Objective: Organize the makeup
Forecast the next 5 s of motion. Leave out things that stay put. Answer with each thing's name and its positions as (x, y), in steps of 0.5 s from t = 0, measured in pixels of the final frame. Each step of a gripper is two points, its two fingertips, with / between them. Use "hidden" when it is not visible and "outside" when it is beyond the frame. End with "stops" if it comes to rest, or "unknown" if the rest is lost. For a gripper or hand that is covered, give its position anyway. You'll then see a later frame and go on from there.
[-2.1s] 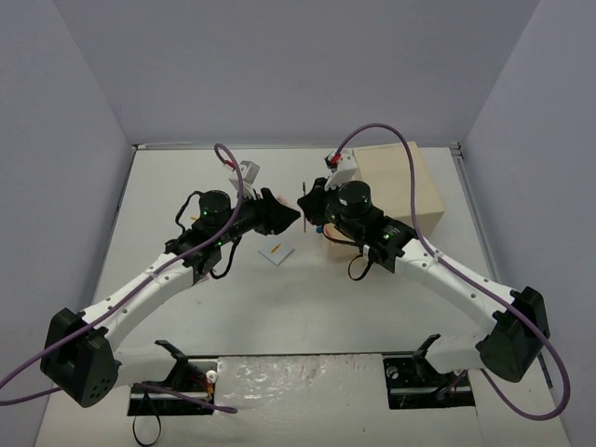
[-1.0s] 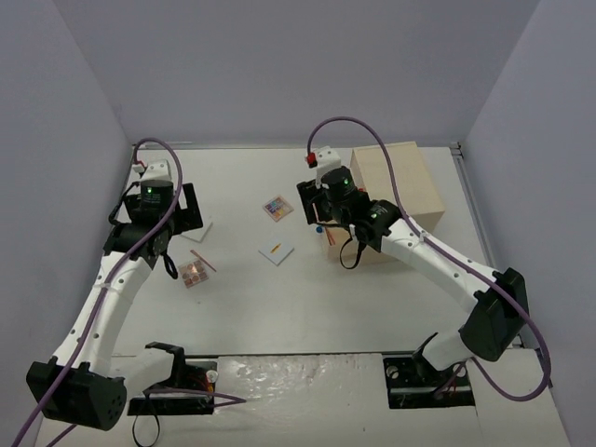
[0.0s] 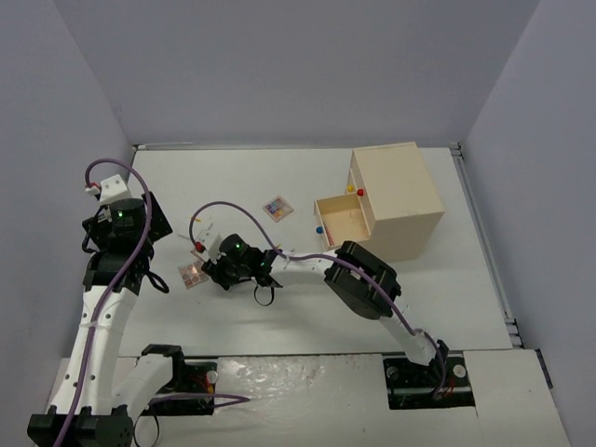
thin pink makeup brush: (327, 231) (327, 231) (327, 231) (327, 231) (327, 231) (327, 231) (327, 231) (328, 228) (333, 223) (344, 222) hidden
rose-brown makeup pencil: (203, 261) hidden (232, 266) hidden hidden hidden (347, 228) (349, 226) (352, 223) hidden hidden
drawer with blue knob: (344, 226) (344, 226) (344, 226) (344, 226) (344, 226) (344, 226) (344, 226) (346, 225) (354, 221) (366, 220) (381, 218)
robot's left gripper: (118, 236)/(153, 219) (117, 236)/(152, 219) (117, 236)/(152, 219) (127, 231)/(162, 216) (148, 225)/(182, 214) (183, 218)/(215, 214) (255, 216)/(285, 221) (286, 209)/(314, 215) (301, 200)/(329, 206) (313, 207)/(341, 208) (321, 207)/(349, 206)
robot's right gripper: (217, 277)/(223, 268) (213, 266)/(214, 266) (240, 271)/(240, 271) (276, 221)/(276, 221) (342, 223)/(342, 223) (330, 215)/(354, 211) (395, 157)/(431, 160) (395, 169)/(423, 175) (394, 171)/(420, 176) (400, 169)/(427, 179) (399, 167)/(427, 178)

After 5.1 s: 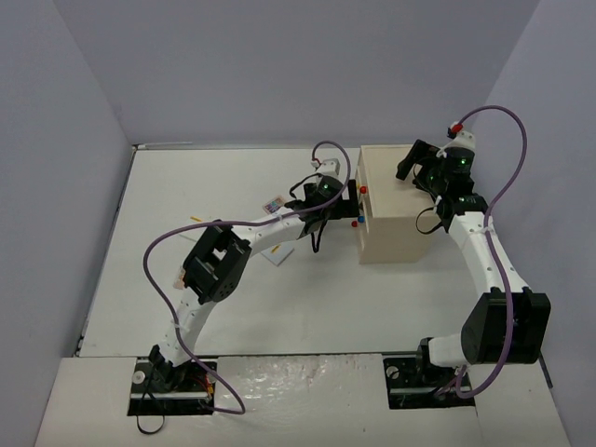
wide drawer with red knob: (380, 224) (378, 224) (376, 224) (376, 224) (376, 224) (376, 224) (373, 225) (362, 226) (352, 227) (347, 227) (346, 227)
robot's left gripper: (331, 209)/(359, 208) (331, 210)/(359, 210) (311, 207)/(326, 205) (335, 234)/(345, 232) (346, 232)/(353, 231) (350, 227)/(353, 226) (351, 226)/(352, 225) (336, 225)/(337, 225) (322, 226)/(324, 225) (319, 227)/(320, 227) (308, 223)/(319, 218)

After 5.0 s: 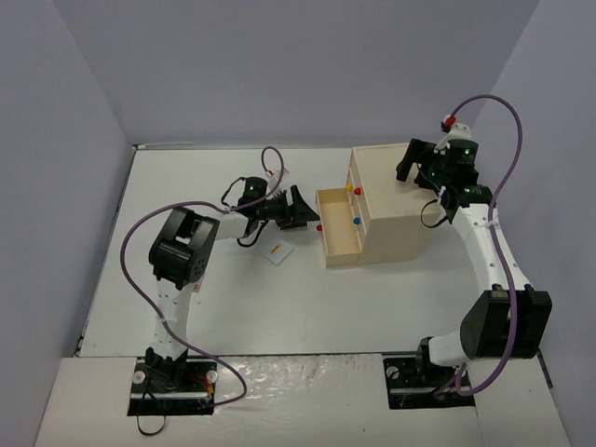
white compact with gold label: (276, 250) (276, 250) (276, 250) (276, 250) (276, 250) (278, 248) (299, 229) (328, 206) hidden hidden hidden
robot's left gripper: (309, 224)/(319, 219) (269, 184)/(293, 182) (181, 178)/(218, 176) (148, 214)/(186, 209) (146, 212)/(185, 207) (148, 212)/(186, 208) (149, 213)/(187, 209) stops
robot's right gripper: (400, 169)/(430, 176) (396, 150)/(430, 150) (295, 195)/(322, 173) (269, 263)/(288, 242) (269, 260)/(290, 240) (269, 258)/(285, 243) (296, 216)/(317, 208) (319, 211)/(341, 207) (317, 213)/(346, 210) (300, 215)/(330, 207) (268, 212)/(293, 196)

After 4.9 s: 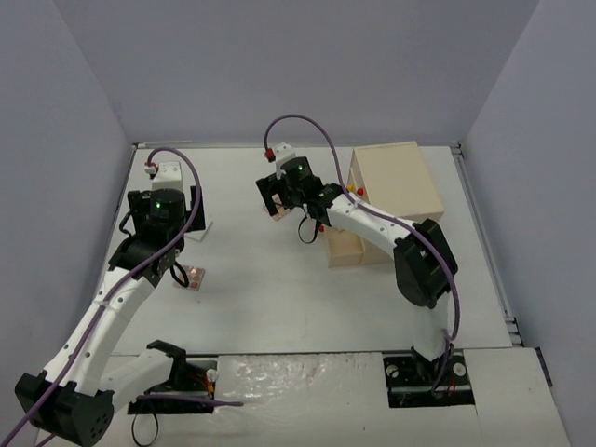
multicolored eyeshadow palette: (277, 209) (277, 209) (277, 209) (275, 218) (298, 219) (324, 210) (328, 214) hidden hidden hidden hidden
robot's left gripper: (153, 213)/(191, 210) (154, 213)/(192, 210) (155, 213)/(193, 210) (154, 213)/(192, 210) (155, 213)/(193, 211) (157, 214)/(195, 211) (158, 214)/(195, 212) (158, 214)/(196, 212) (168, 228)/(204, 225) (170, 282)/(201, 270) (175, 281)/(204, 271)
robot's right gripper: (271, 203)/(297, 189) (270, 223)/(293, 208) (266, 214)/(288, 200) (265, 221)/(280, 210) (278, 216)/(297, 206) (321, 213)/(343, 211) (320, 214)/(343, 212) (316, 216)/(346, 213) (287, 219)/(316, 207) (290, 240)/(316, 224) (294, 249)/(318, 232)

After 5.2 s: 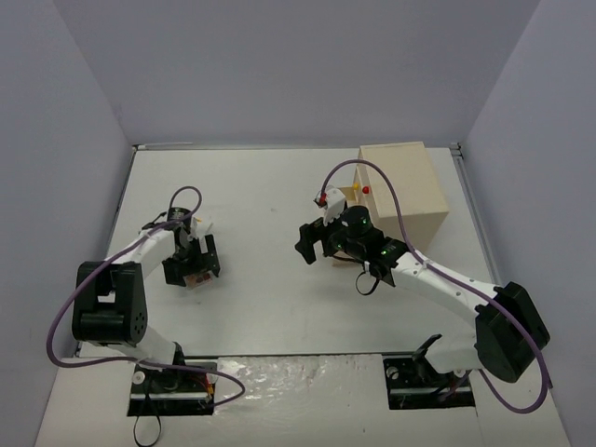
brown eyeshadow palette: (197, 275) (206, 270) (205, 269) (206, 269) (212, 268) (227, 262) (252, 247) (268, 242) (272, 240) (278, 235) (296, 226)
robot's left gripper: (188, 282)/(217, 274) (197, 282)/(225, 270) (187, 271)/(217, 262) (192, 267)/(221, 268) (204, 270)/(226, 271) (218, 270)/(236, 271) (247, 244)/(264, 250) (261, 236)/(277, 247) (264, 232)/(280, 242) (266, 233)/(282, 243) (230, 225)/(260, 234)
robot's right gripper: (298, 246)/(323, 230) (300, 245)/(324, 230) (299, 247)/(323, 232) (298, 248)/(322, 232) (298, 248)/(323, 232) (299, 250)/(323, 235) (284, 228)/(307, 218) (275, 221)/(293, 218) (272, 228)/(284, 225) (278, 227)/(279, 227) (312, 213)/(314, 213)

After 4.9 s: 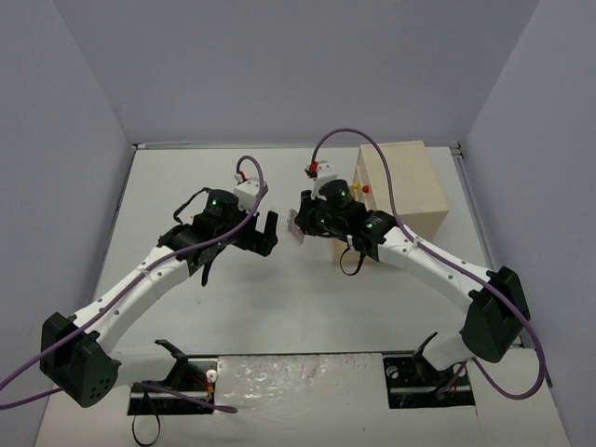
brown eyeshadow palette: (296, 226) hidden hidden (342, 223) (342, 223) hidden hidden hidden hidden (342, 223) (342, 223)
white compact with gold label: (196, 227) (196, 227) (196, 227) (196, 227) (196, 227) (196, 227) (196, 227) (203, 230) (233, 234) (262, 226) (274, 232)
robot's left gripper: (248, 228)/(276, 240) (176, 228)/(210, 225) (173, 234)/(207, 231) (173, 238)/(206, 235) (176, 226)/(207, 225) (183, 225)/(211, 230) (184, 226)/(210, 230) (194, 225)/(215, 228) (235, 233)/(254, 240) (258, 222)/(275, 238) (270, 224)/(285, 243)
robot's right gripper: (299, 221)/(301, 220) (339, 204)/(341, 203) (340, 213)/(352, 209) (319, 196)/(348, 189) (306, 212)/(334, 197) (301, 231)/(325, 215) (299, 235)/(323, 218) (298, 235)/(322, 219) (298, 232)/(322, 221) (292, 212)/(314, 208) (278, 222)/(294, 219)

